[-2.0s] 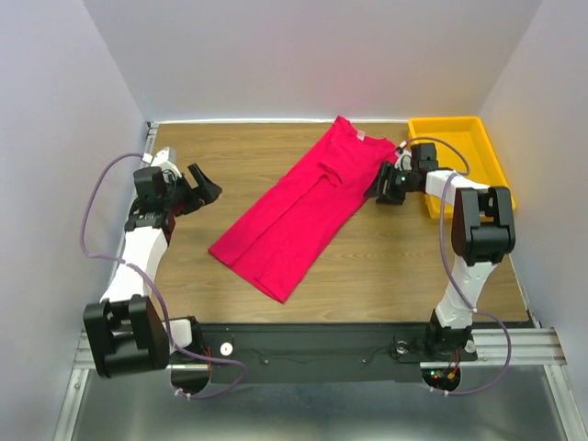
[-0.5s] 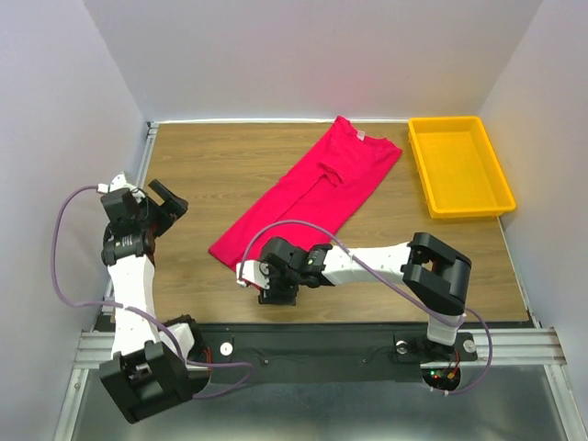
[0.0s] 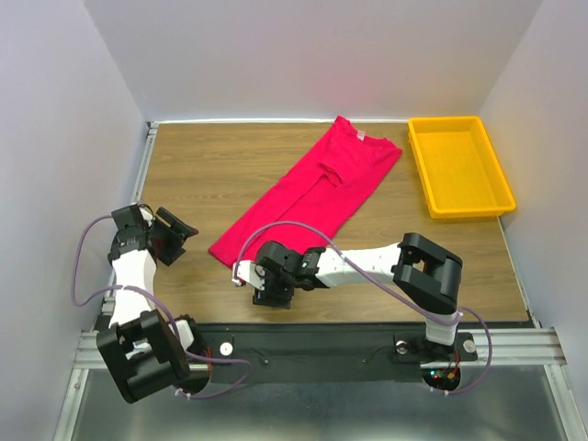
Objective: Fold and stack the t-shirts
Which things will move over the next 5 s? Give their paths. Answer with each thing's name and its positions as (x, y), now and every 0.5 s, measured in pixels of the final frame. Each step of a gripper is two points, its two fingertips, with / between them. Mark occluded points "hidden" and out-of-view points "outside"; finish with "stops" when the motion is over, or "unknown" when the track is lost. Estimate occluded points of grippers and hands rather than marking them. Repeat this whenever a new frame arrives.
red t-shirt: (305, 208) (305, 208) (308, 212) (321, 221) (321, 221) (321, 221) (321, 221) (315, 223) (298, 219) stops
robot's left gripper: (183, 249)/(196, 231) (199, 248)/(212, 236) (192, 230)/(205, 220) (229, 219)/(240, 213) (280, 170)/(291, 168) (299, 168)/(307, 167) (300, 172)/(306, 171) (296, 174)/(296, 174) (265, 177)/(265, 177) (246, 167)/(261, 164) (232, 210)/(245, 205)
robot's right gripper: (271, 305)/(272, 285) (271, 300)/(272, 287) (288, 299)/(288, 298) (331, 316)/(324, 297) (336, 256)/(338, 233) (387, 195)/(403, 186) (389, 192)/(405, 185) (388, 196)/(404, 189) (385, 197)/(400, 191) (359, 231)/(367, 209) (338, 297)/(328, 267)

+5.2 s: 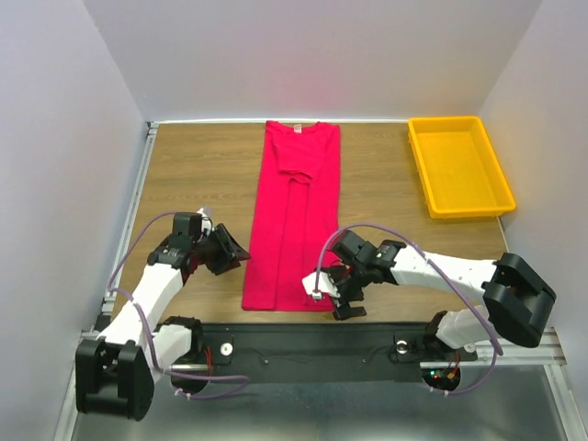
robot's left gripper: (239, 262)/(249, 255) (240, 289)/(251, 281) (240, 298)/(252, 289) (244, 310)/(254, 301) (243, 312)/(253, 303) (244, 309)/(251, 303) (251, 305)/(251, 305) (252, 302)/(252, 302) (254, 301)/(254, 301) (254, 300)/(254, 300) (260, 284)/(260, 284)
robot's right gripper: (340, 318)/(328, 290) (338, 312)/(329, 284) (338, 311)/(330, 285) (337, 310)/(329, 284) (336, 309)/(329, 283) (335, 309)/(328, 283) (335, 309)/(328, 283) (336, 315)/(327, 291) (325, 310)/(322, 301) (327, 301)/(327, 301) (327, 282)/(327, 282)

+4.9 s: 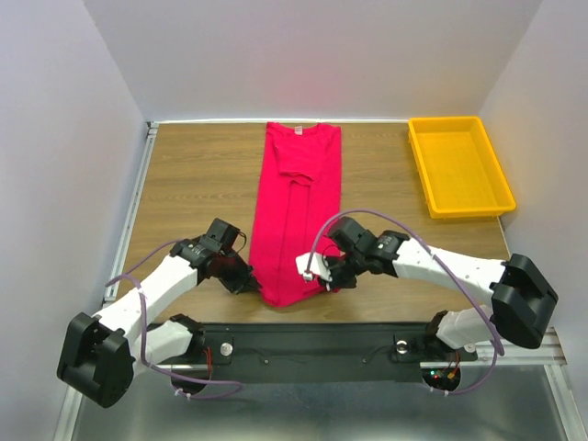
red t-shirt: (297, 213) (299, 199) (299, 193) (299, 189) (299, 185) (299, 183) stops
robot's left gripper: (260, 287)/(260, 287) (258, 244)/(258, 244) (271, 207)/(271, 207) (268, 196)/(268, 196) (272, 180)/(272, 180) (273, 177)/(273, 177) (273, 176)/(273, 176) (269, 174)/(269, 174) (270, 176)/(270, 176) (262, 168)/(277, 151) (268, 148)/(272, 146)
robot's right gripper: (326, 288)/(326, 288) (331, 252)/(331, 252) (331, 224)/(331, 224) (330, 210)/(330, 210) (329, 194)/(329, 194) (332, 184)/(332, 184) (331, 184)/(331, 184) (329, 180)/(329, 180) (330, 181)/(330, 180) (331, 170)/(340, 163) (327, 175)/(327, 175)

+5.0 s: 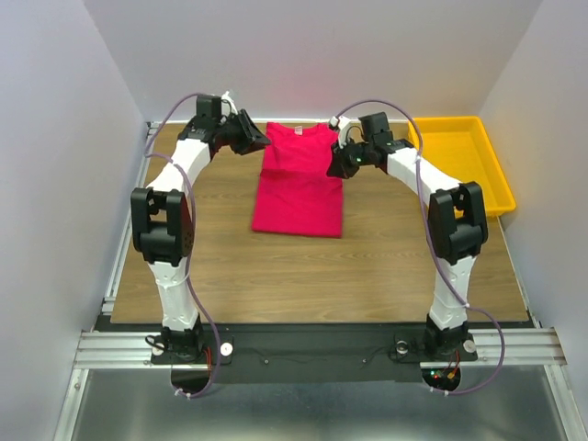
robot's left gripper: (266, 146)/(271, 142) (276, 173)/(276, 173) (275, 174)/(275, 174) (272, 168)/(272, 168) (238, 158)/(250, 155) (248, 241)/(258, 235) (251, 231)/(260, 225) (253, 226)/(259, 222) (258, 224)/(258, 224) (260, 225)/(260, 225) (261, 228)/(261, 228)
robot's right gripper: (327, 173)/(327, 173) (334, 180)/(334, 180) (335, 178)/(335, 178) (344, 176)/(344, 176) (343, 204)/(351, 181) (342, 246)/(343, 223) (342, 247)/(344, 224) (341, 247)/(341, 224) (338, 249)/(336, 227) (336, 244)/(334, 229) (334, 232)/(334, 232)

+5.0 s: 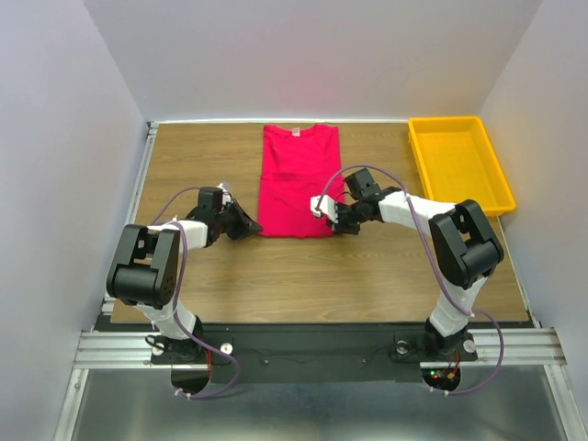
red t-shirt: (300, 182) (299, 187) (301, 196) (306, 201) (308, 204) (310, 206) stops
robot's left gripper: (261, 228)/(261, 228) (262, 234)/(262, 234) (262, 239)/(262, 239) (260, 226)/(260, 226) (266, 193)/(266, 193) (266, 199)/(266, 199) (262, 227)/(262, 227) (265, 230)/(265, 230) (269, 207)/(269, 207) (274, 192)/(274, 192) (275, 183)/(275, 183)
robot's right gripper: (334, 232)/(334, 232) (335, 236)/(335, 236) (338, 229)/(338, 228) (343, 219)/(343, 218) (339, 195)/(339, 195) (344, 192)/(344, 192) (348, 218)/(348, 218) (348, 219)/(348, 219) (347, 207)/(347, 207) (350, 190)/(350, 189) (348, 182)/(348, 181)

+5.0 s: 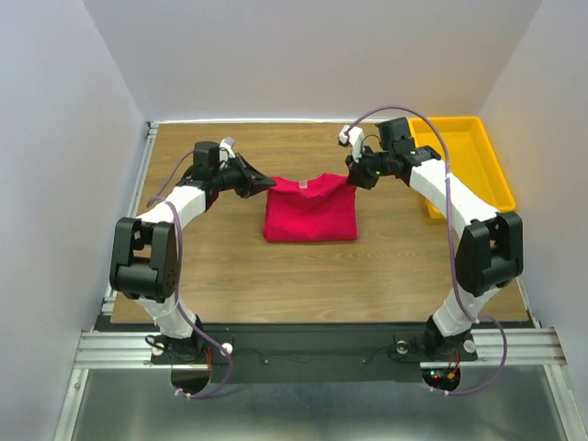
robot's left gripper: (275, 183)/(275, 183) (275, 179)/(275, 179) (275, 179)/(275, 179) (274, 177)/(274, 177) (274, 175)/(274, 175) (268, 176)/(277, 161) (254, 153)/(264, 145) (290, 180)/(292, 178) (282, 179)/(284, 178) (274, 179)/(276, 177) (255, 145)/(259, 144)
robot's right gripper: (348, 181)/(348, 181) (349, 179)/(349, 178) (348, 179)/(348, 179) (347, 177)/(347, 177) (347, 176)/(347, 176) (344, 169)/(352, 163) (344, 169)/(345, 169) (337, 182)/(337, 182) (348, 183)/(348, 183) (351, 183)/(351, 183) (358, 158)/(362, 156)

